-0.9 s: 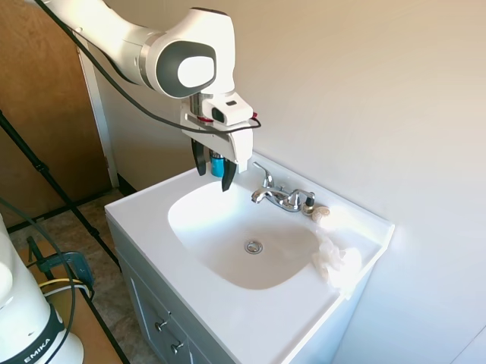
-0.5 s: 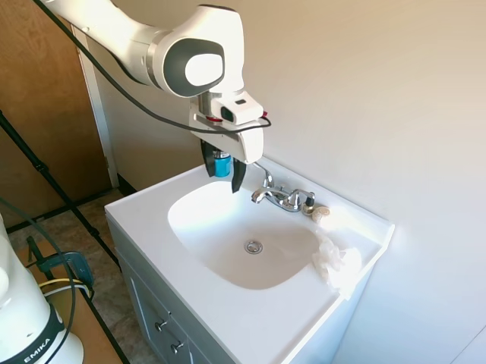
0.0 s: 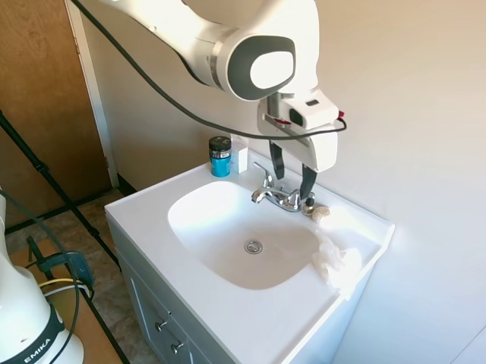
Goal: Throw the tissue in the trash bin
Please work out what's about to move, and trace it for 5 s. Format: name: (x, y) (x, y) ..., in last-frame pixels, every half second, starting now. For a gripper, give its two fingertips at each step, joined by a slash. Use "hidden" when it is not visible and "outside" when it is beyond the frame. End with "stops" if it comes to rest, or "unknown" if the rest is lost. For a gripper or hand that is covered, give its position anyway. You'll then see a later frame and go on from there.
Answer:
crumpled white tissue: (337, 265) (337, 265) (337, 265) (338, 264) (338, 264) (339, 254) (330, 215) (269, 148) (182, 119) (169, 140) (167, 146)
gripper: (308, 198)/(286, 179) (339, 242)/(319, 218) (339, 268)/(322, 242) (339, 276)/(323, 250) (337, 272)/(327, 255) (334, 258)/(330, 252) (325, 214)/(325, 214) (248, 137)/(248, 137) (177, 122)/(177, 122) (166, 142)/(166, 142) (164, 155)/(162, 154)

